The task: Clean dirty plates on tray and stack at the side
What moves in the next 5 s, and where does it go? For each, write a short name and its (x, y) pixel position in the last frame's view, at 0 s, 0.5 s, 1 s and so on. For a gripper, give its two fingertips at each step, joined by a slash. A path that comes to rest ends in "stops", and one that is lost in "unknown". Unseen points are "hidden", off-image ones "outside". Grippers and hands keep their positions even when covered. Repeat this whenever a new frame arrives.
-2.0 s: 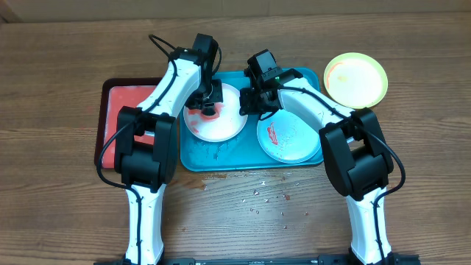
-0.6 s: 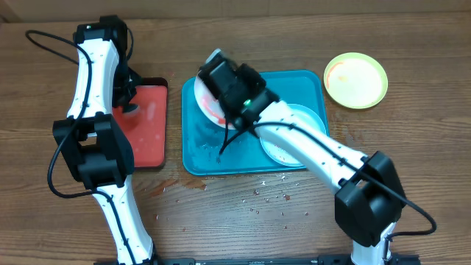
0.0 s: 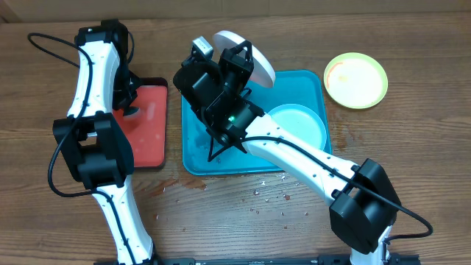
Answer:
white plate: (244, 59) (267, 63) (327, 49) (356, 79) stops
light blue plate: (293, 135) (293, 135) (293, 135) (293, 135) (293, 135) (293, 135) (291, 135) (282, 132) (267, 117) (253, 112) (246, 114)
green and pink sponge: (130, 108) (130, 108) (130, 108) (130, 108) (131, 107) (131, 107) (131, 107) (136, 105) (164, 95) (198, 92) (222, 93)
robot's left gripper: (124, 109)/(124, 108) (124, 109)/(124, 108) (124, 109)/(124, 108) (124, 108)/(124, 108) (125, 108)/(125, 107) (125, 108)/(126, 107) (126, 106)/(126, 106) (126, 106)/(127, 106) (152, 95)/(153, 95) (212, 90)/(212, 90) (221, 90)/(221, 90)
robot's right gripper: (251, 47)/(251, 47) (273, 72)/(273, 72) (363, 63)/(363, 63) (382, 85)/(387, 89) (327, 94)/(343, 101) (307, 113)/(326, 111) (310, 125)/(324, 123) (305, 131)/(316, 131) (300, 127)/(301, 127) (271, 120)/(277, 122) (276, 123)/(278, 124)

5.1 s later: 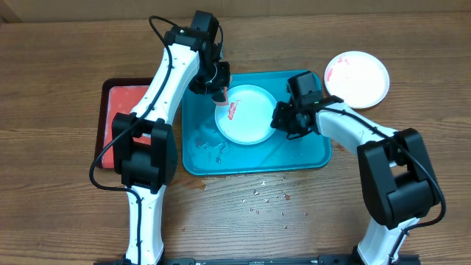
light blue plate: (247, 114) (242, 115) (242, 115) (242, 115) (242, 114) (242, 113) (241, 113) (239, 115) (243, 116) (248, 102) (239, 76)
green and pink sponge: (222, 93) (227, 99) (229, 111) (232, 113) (235, 108) (238, 104) (227, 102) hidden (135, 97) (141, 110) (139, 110)
robot's left gripper: (222, 90)/(222, 90) (238, 103)/(238, 103) (231, 117)/(231, 117) (211, 107)/(211, 107) (233, 95)/(234, 95) (240, 103)/(240, 103) (218, 100)/(218, 100) (188, 78)/(188, 78) (132, 96)/(132, 96) (133, 112)/(138, 108) (123, 101)/(134, 93)
robot's right gripper: (274, 124)/(277, 124) (273, 123)/(274, 124) (273, 122)/(274, 123) (271, 121)/(272, 121) (273, 121)/(274, 121) (273, 121)/(274, 121) (273, 121)/(274, 121) (272, 120)/(272, 120) (276, 113)/(276, 113) (280, 92)/(280, 92) (258, 68)/(258, 68)

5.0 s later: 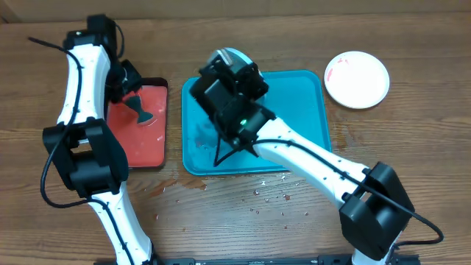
light blue plate: (238, 74) (240, 77) (262, 87) (327, 51) (352, 75) (357, 79) stops
robot's left gripper: (121, 99)/(134, 90) (111, 103)/(139, 82) stops
robot's right gripper: (256, 66)/(256, 66) (249, 61)/(249, 61) (272, 63)/(272, 63) (380, 62)/(380, 62) (376, 83)/(387, 90) (346, 102)/(380, 112) (322, 135)/(358, 133) (321, 137)/(357, 135) (319, 115)/(354, 110) (321, 156)/(357, 140) (328, 161)/(367, 145)

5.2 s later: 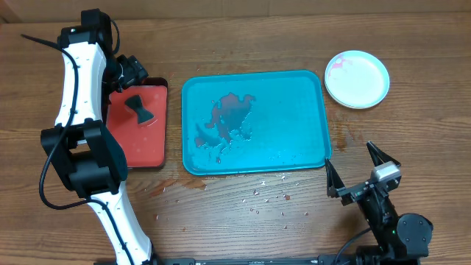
robot's left gripper: (111, 103)/(140, 82) (111, 103)/(140, 82) (111, 103)/(140, 82) (111, 103)/(140, 82) (111, 103)/(140, 82) (111, 103)/(140, 82) (112, 107)/(141, 87) (109, 100)/(139, 79) (126, 71)/(169, 64) (136, 103)/(179, 107) (144, 128)/(185, 138)
robot's right gripper: (327, 159)/(367, 144) (329, 153)/(369, 141) stops

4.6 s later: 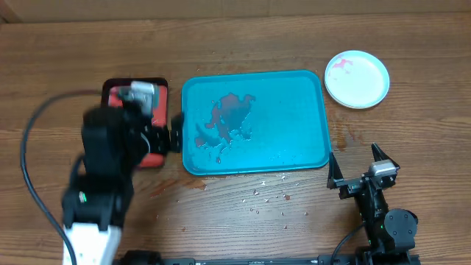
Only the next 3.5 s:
robot's left gripper: (140, 108)/(182, 115) (144, 132)/(185, 142) (134, 145)/(175, 150) (121, 157)/(162, 155) stops

